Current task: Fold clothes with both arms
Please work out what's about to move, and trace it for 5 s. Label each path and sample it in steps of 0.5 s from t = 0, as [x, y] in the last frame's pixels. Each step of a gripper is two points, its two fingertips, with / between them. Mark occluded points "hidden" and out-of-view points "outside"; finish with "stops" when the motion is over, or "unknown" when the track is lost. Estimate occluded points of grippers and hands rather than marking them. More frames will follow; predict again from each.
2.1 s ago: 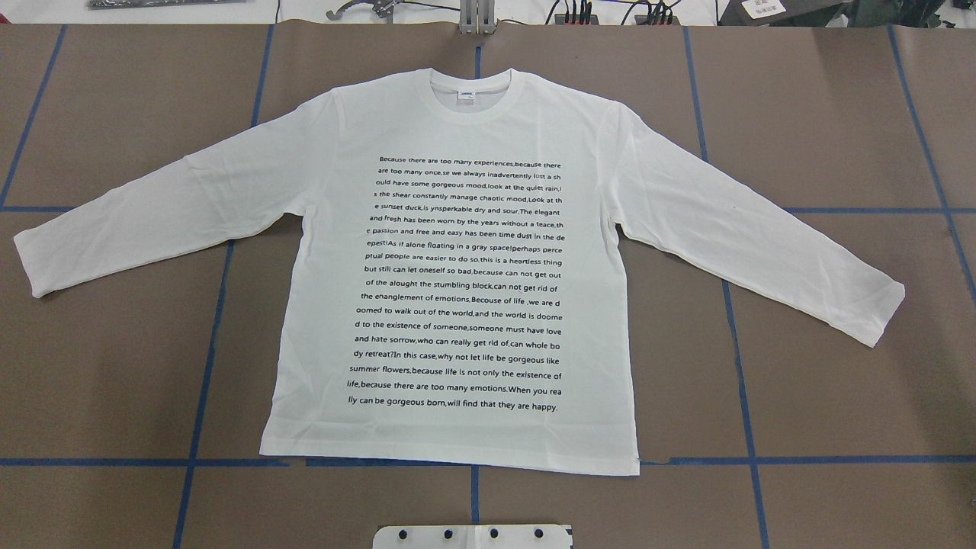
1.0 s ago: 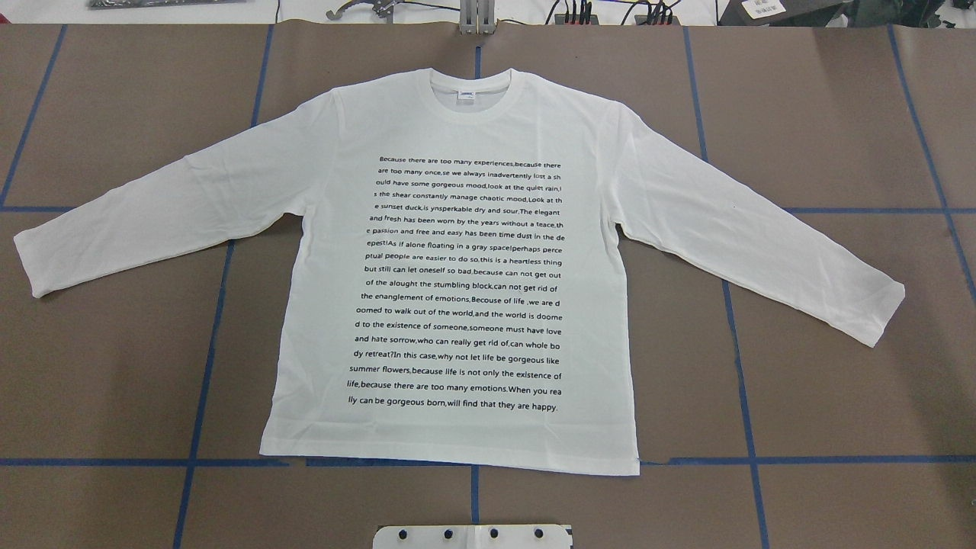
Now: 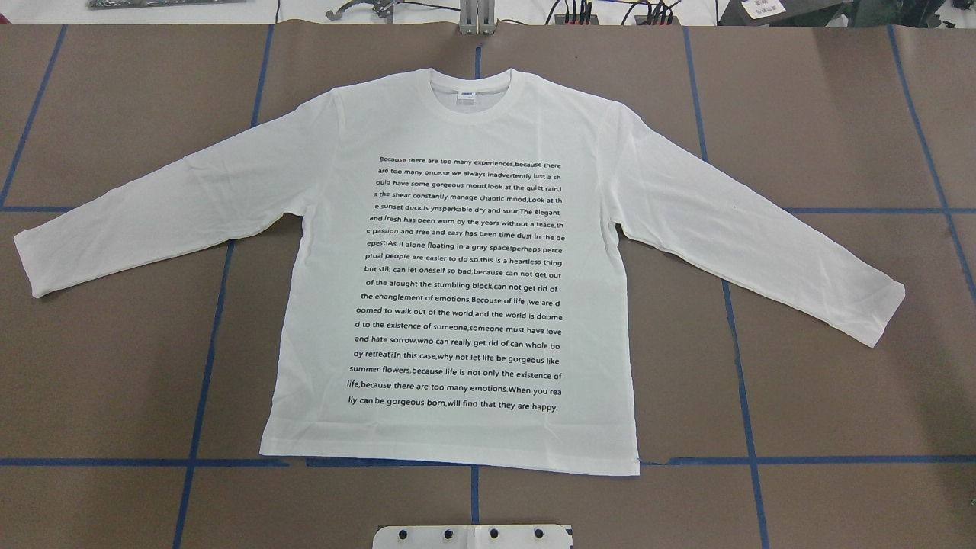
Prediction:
robot's right gripper: outside [971, 275]/outside [933, 277]/outside [911, 267]/[951, 274] [897, 276]/[938, 285] [890, 287]/[930, 294] [882, 287]/[920, 294] [881, 287]/[913, 292] [884, 290]/[912, 295] [895, 292]/[896, 292] [845, 261]/[846, 261]

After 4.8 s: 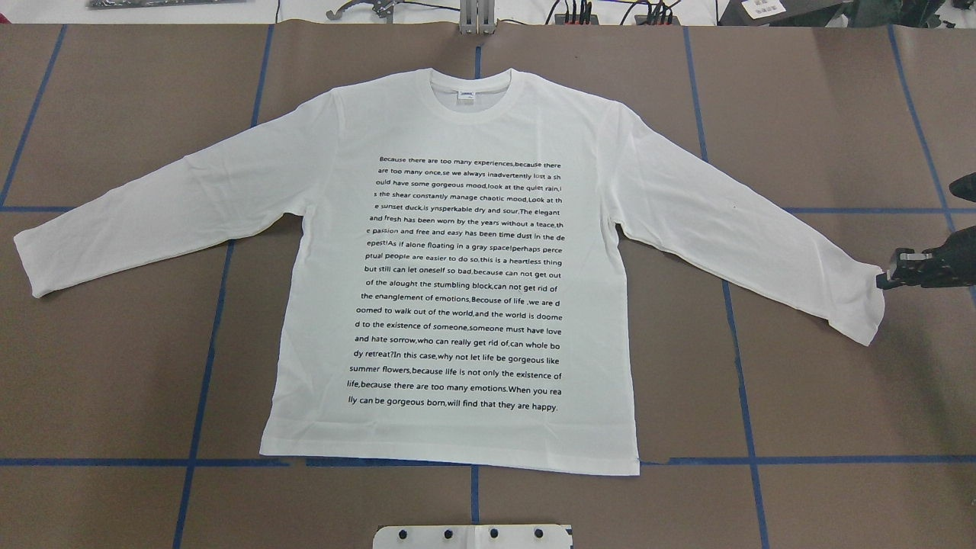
white long-sleeved printed shirt: [459, 262] [449, 262] [433, 263] [425, 264] stops
robot's left gripper: outside outside outside outside outside outside outside outside outside/[16, 234] [2, 233]/[40, 237] [14, 250]/[49, 253]
robot's right gripper: [876, 281]/[877, 281] [769, 217]/[769, 218] [588, 142]/[588, 142] [388, 142]/[389, 143] [329, 169]/[330, 170] [315, 179]/[325, 187] [288, 160]/[336, 202] [379, 193]/[429, 236] [539, 198]/[593, 230] [598, 204]/[653, 230] [603, 205]/[658, 232]

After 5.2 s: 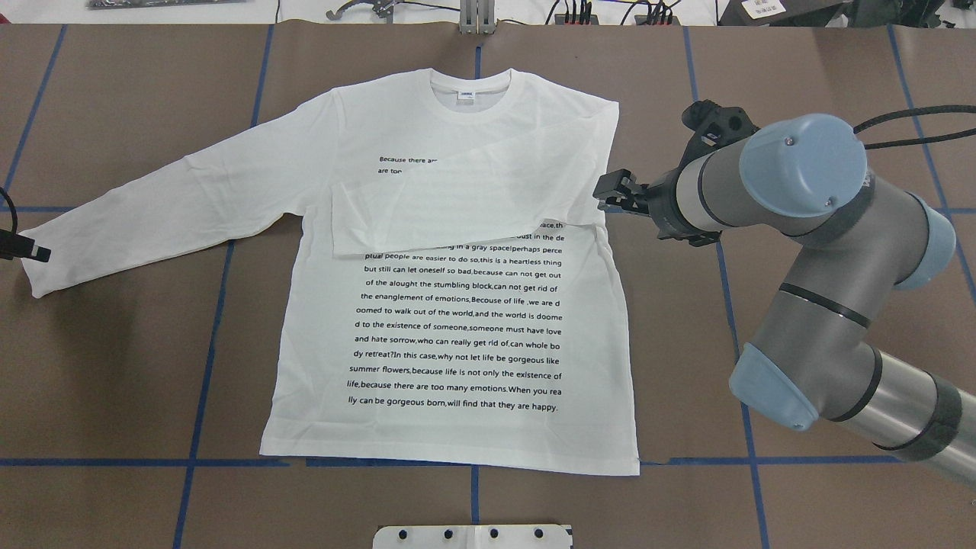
white long-sleeved printed shirt: [424, 264] [424, 264] [424, 264] [424, 264] [424, 264] [424, 264] [431, 264] [439, 265] [447, 269] [455, 273] [462, 276]
robot's left gripper: [15, 253]/[48, 256] [16, 256]/[47, 259] [17, 258]/[47, 261] [20, 261]/[48, 263] [23, 264]/[43, 266] [39, 260]/[40, 260] [91, 215]/[92, 215] [307, 182]/[308, 182] [503, 134]/[504, 133] [574, 194]/[575, 193] [594, 221]/[595, 220]
robot's right gripper: [603, 205]/[658, 231] [601, 204]/[656, 230] [601, 203]/[656, 230] [600, 203]/[655, 230] [599, 202]/[654, 229] [602, 202]/[656, 229] [619, 201]/[674, 228] [688, 190]/[745, 211] [749, 186]/[809, 203] [780, 175]/[841, 194] [786, 175]/[847, 193]

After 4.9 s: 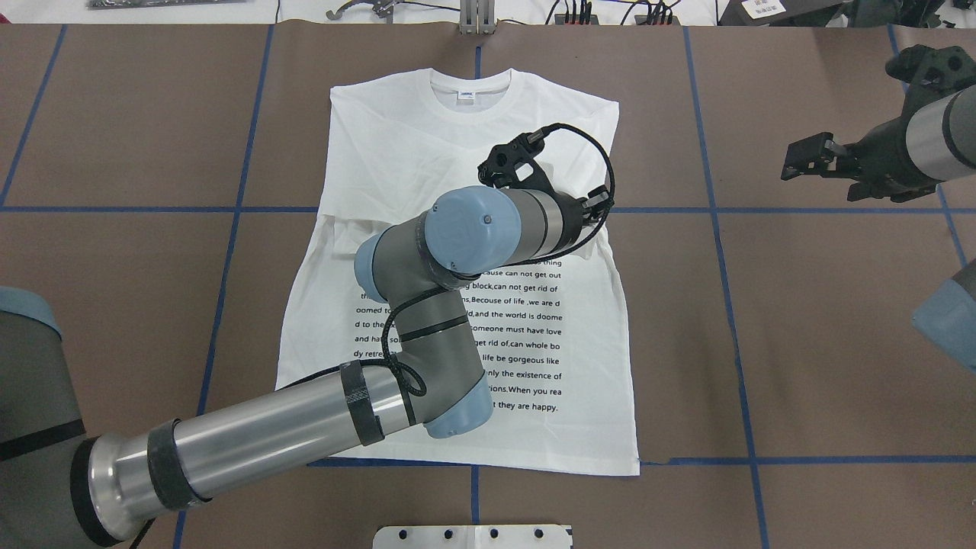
robot's left gripper: [592, 217]/[593, 217] [606, 232]/[607, 231] [591, 240]/[626, 220] [515, 264]/[570, 241] [418, 250]/[474, 240] [357, 223]/[412, 221] stops
robot's right gripper: [785, 174]/[847, 193] [791, 178]/[852, 197] [792, 181]/[853, 200] [715, 209]/[771, 232] [620, 299]/[670, 330] [601, 371]/[646, 410] [599, 434]/[642, 472] [605, 444]/[644, 478] [609, 449]/[644, 478] [621, 457]/[633, 468] [625, 463]/[625, 463]

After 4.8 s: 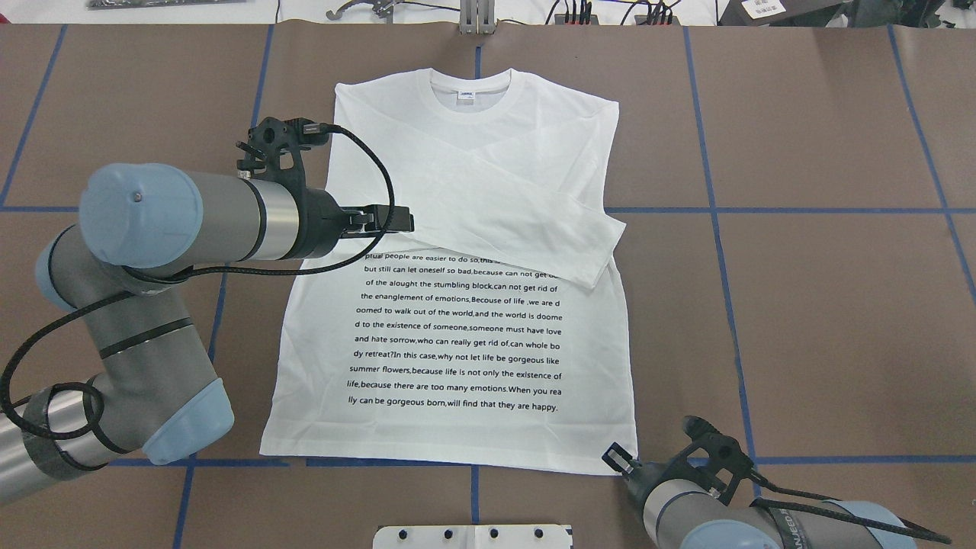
white long-sleeved printed shirt: [462, 276] [463, 277] [465, 280] [479, 296] stops
robot's left gripper: [356, 227]/[411, 223] [354, 229]/[410, 221] [350, 292]/[404, 276] [326, 355]/[385, 340] [291, 445]/[350, 428] [285, 476]/[341, 458] [282, 478]/[334, 461] [278, 480]/[327, 463] [273, 487]/[318, 472] [282, 492]/[312, 481] [297, 487]/[297, 487]
robot's right gripper: [626, 463]/[626, 463] [625, 464]/[625, 464] [642, 476]/[642, 476] [673, 490]/[673, 490] [677, 492]/[677, 492] [675, 493]/[675, 493] stops

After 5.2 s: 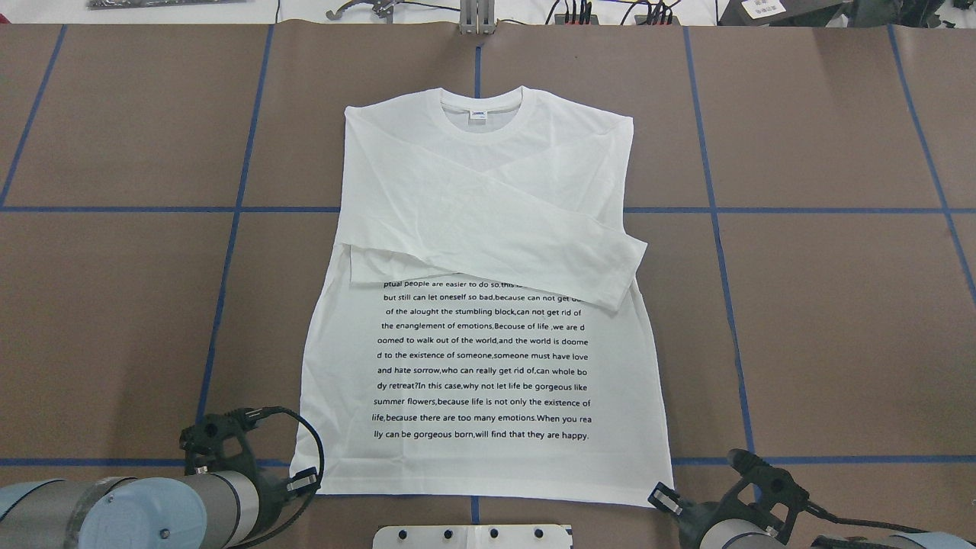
white long-sleeved printed shirt: [482, 302] [482, 302] [486, 290] [486, 228] [491, 208] [489, 199] [486, 195] [484, 192] [482, 188] stops
robot's left gripper: [299, 486]/[299, 486] [310, 472]/[310, 472] [317, 346]/[317, 346] [319, 226]/[320, 226] [321, 159]/[321, 159] [333, 135]/[334, 135] [335, 119]/[336, 119] [335, 111]/[335, 110] [340, 108]/[340, 108] [333, 107]/[333, 107] [313, 97]/[327, 93]
robot's right gripper: [674, 500]/[674, 500] [667, 479]/[667, 479] [655, 387]/[655, 387] [654, 259]/[654, 259] [683, 169]/[683, 169] [663, 139]/[663, 139] [648, 133]/[648, 133] [641, 131]/[641, 131] [642, 127]/[642, 127] [641, 125]/[641, 125] [633, 105]/[644, 111]

